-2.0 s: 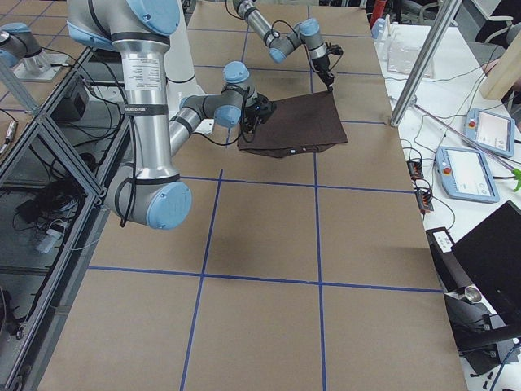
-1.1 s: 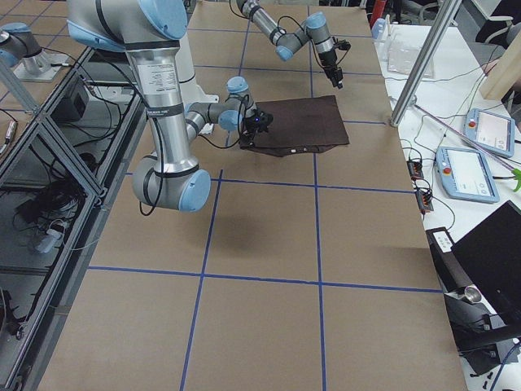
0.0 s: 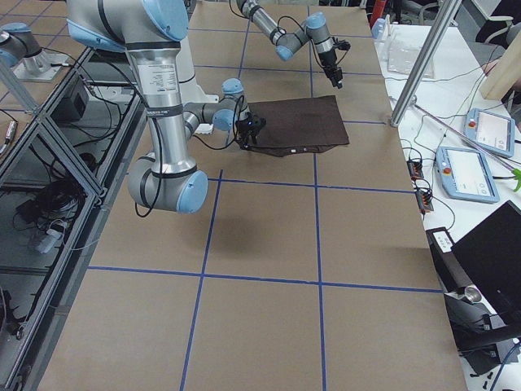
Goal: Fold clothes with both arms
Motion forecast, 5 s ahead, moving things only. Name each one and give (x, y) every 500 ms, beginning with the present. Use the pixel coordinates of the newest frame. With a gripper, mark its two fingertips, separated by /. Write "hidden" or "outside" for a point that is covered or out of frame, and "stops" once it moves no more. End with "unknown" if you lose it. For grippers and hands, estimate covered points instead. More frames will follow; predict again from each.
dark brown shirt: (296, 125) (294, 125) (292, 125) (290, 126) (288, 126) stops
robot's left gripper: (336, 87)/(340, 89) (332, 87)/(337, 88) (304, 86)/(308, 87) (267, 88)/(271, 89) (243, 94)/(247, 96) (233, 99)/(236, 101) (235, 99)/(238, 101) (236, 99)/(239, 101) (236, 102)/(237, 103) (235, 102)/(236, 102) (234, 95)/(234, 95)
robot's right gripper: (254, 145)/(249, 149) (252, 143)/(251, 144) (247, 136)/(247, 136) (243, 133)/(242, 134) stops

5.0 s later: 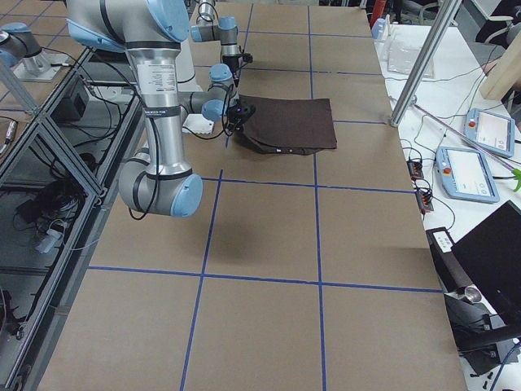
dark brown shirt: (285, 125) (277, 125) (285, 124) (296, 123) (301, 124) (303, 125) stops
robot's left gripper: (234, 95)/(234, 96) (233, 86)/(233, 86) (255, 79)/(255, 79) (289, 83)/(290, 83) (303, 84)/(304, 84) (313, 86)/(313, 86) (316, 88)/(316, 88) (325, 83)/(328, 84) (321, 82)/(326, 82) (305, 98)/(306, 98) (307, 104)/(307, 104)
robot's right gripper: (241, 130)/(241, 130) (234, 121)/(233, 121) (260, 120)/(260, 120) (304, 121)/(304, 121) (321, 126)/(320, 127) (325, 128)/(325, 129) (322, 132)/(321, 133) (338, 131)/(331, 139) (343, 123)/(330, 137) (340, 120)/(327, 135) (338, 120)/(325, 135)

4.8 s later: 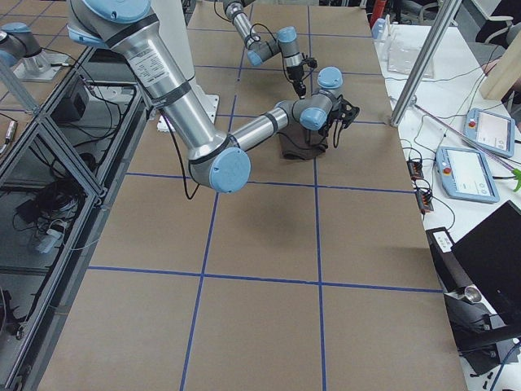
dark brown shirt: (304, 129) (304, 129) (304, 129) (304, 129) (305, 130) (308, 132) (311, 134) (316, 137) (320, 141) (324, 143) (325, 143)
robot's left gripper: (303, 103)/(303, 103) (327, 104)/(327, 105) (352, 94)/(352, 94) (353, 78)/(353, 78) (342, 49)/(343, 49) (339, 42)/(339, 42) (340, 40)/(340, 40) (338, 38)/(338, 38) (336, 38)/(336, 38) (332, 34)/(332, 34) (330, 33)/(330, 33)
robot's right gripper: (339, 120)/(327, 135) (336, 122)/(323, 136) (331, 120)/(318, 135) (307, 111)/(295, 125) (303, 114)/(293, 127) (308, 124)/(301, 133) (328, 138)/(328, 138) (348, 140)/(348, 140) (355, 138)/(355, 138) (356, 145)/(354, 148) (361, 137)/(353, 151)

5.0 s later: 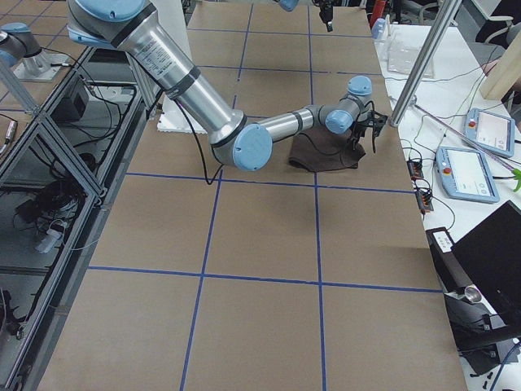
dark brown shirt: (325, 143) (324, 143) (324, 143) (324, 143) (324, 143) (330, 146) (335, 148) stops
robot's left gripper: (331, 33)/(331, 33) (329, 33)/(329, 33) (327, 32)/(327, 32) (326, 31)/(326, 31) (325, 29)/(325, 29) (324, 28)/(324, 27) (323, 29)/(324, 29) (321, 29)/(322, 29) (320, 22)/(319, 23) (321, 6)/(319, 10) outside/(310, 0)
robot's right gripper: (361, 137)/(353, 151) (344, 131)/(334, 147) (341, 138)/(334, 148) (336, 146)/(336, 146) (351, 162)/(351, 162) (376, 163)/(376, 163) (374, 154)/(374, 154) (355, 161)/(354, 162) (338, 195)/(336, 205) (319, 235)/(319, 252) (314, 239)/(316, 264)

